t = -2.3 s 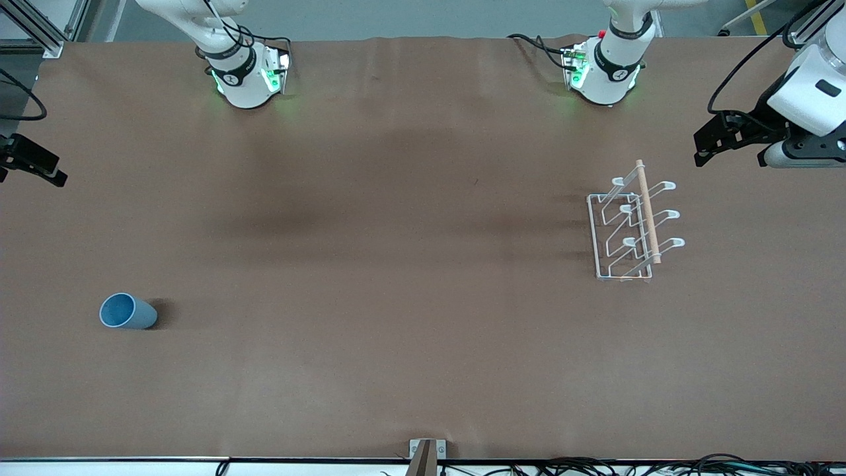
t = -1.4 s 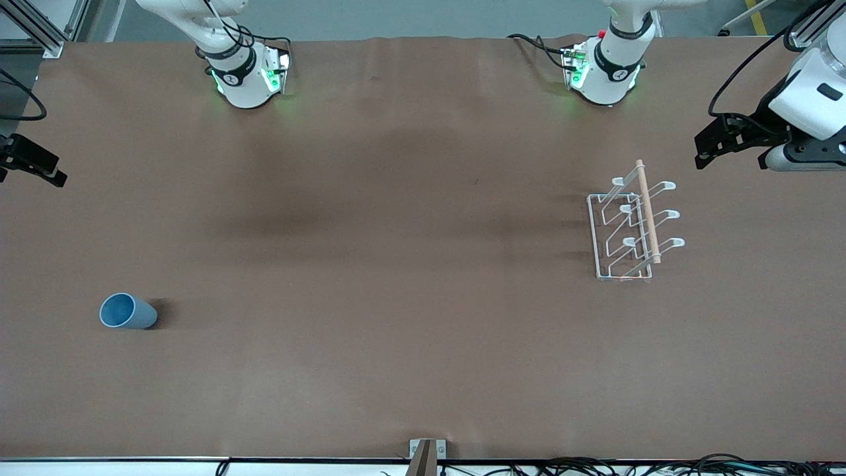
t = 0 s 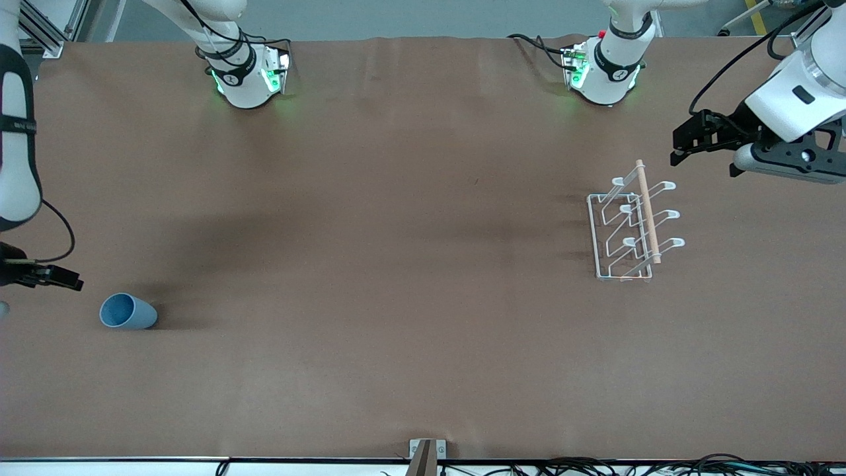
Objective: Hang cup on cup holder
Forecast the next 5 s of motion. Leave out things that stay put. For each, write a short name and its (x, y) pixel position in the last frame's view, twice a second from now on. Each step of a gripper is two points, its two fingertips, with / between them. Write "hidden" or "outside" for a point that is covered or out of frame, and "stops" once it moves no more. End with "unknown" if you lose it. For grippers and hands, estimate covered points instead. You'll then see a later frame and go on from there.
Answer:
blue cup: (128, 312) (128, 312) (128, 311) (129, 308) (153, 285) (228, 235) (301, 193) (349, 165) (356, 158) (379, 167) (407, 179)
robot's left gripper: (672, 162)/(726, 173) (617, 167)/(666, 189) (537, 179)/(579, 213) (499, 172)/(531, 214) (474, 156)/(499, 201) (438, 157)/(459, 203) (398, 143)/(415, 191) (366, 132)/(380, 181) (359, 128)/(372, 176) (359, 144)/(369, 183) (396, 158)/(404, 193)
robot's right gripper: (35, 283)/(77, 286) (77, 300)/(113, 302) (100, 306)/(117, 308) (108, 310)/(110, 310) (125, 288)/(127, 288) (215, 239)/(216, 239) (289, 204)/(290, 202) (337, 175)/(338, 173) (345, 171)/(346, 170) (351, 170)/(352, 168) (354, 175)/(358, 167)

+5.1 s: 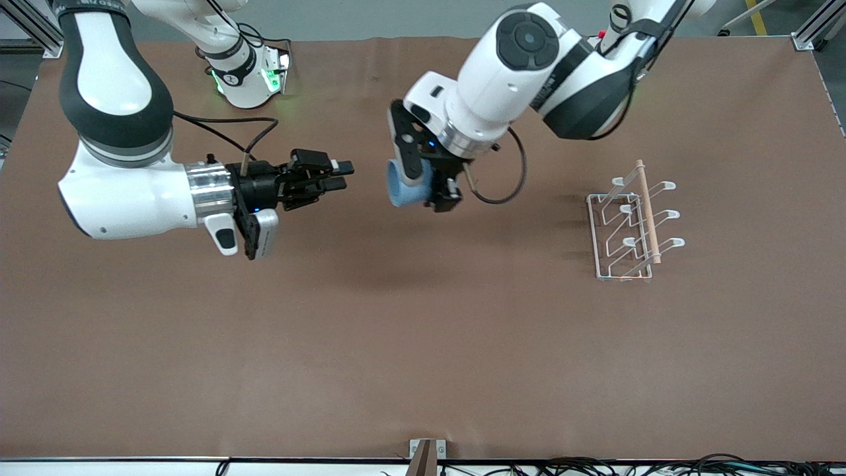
blue cup: (412, 181) (511, 196) (607, 206) (682, 213) (687, 223) (662, 234) (648, 237) (639, 237) (622, 247) stops
robot's left gripper: (418, 168)/(426, 202) (507, 181)/(518, 214) (608, 187)/(620, 221) (688, 200)/(700, 236) (699, 209)/(705, 244) (673, 221)/(676, 254) (659, 225)/(661, 256) (653, 222)/(656, 253) (652, 221)/(659, 258) (643, 219)/(671, 254) (610, 208)/(661, 224)
robot's right gripper: (347, 180)/(353, 167) (246, 235)/(275, 214) (142, 261)/(182, 249) (53, 265)/(110, 253) (6, 208)/(71, 201) outside/(60, 153) (11, 163)/(70, 164) stops

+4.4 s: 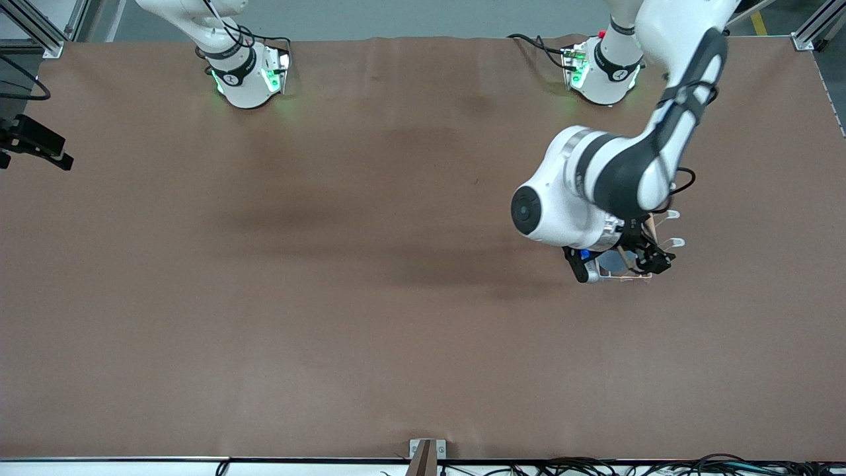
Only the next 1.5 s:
robot's left gripper: (647, 220)/(671, 257) (616, 210)/(665, 229) (626, 208)/(683, 215) (655, 195)/(717, 200)

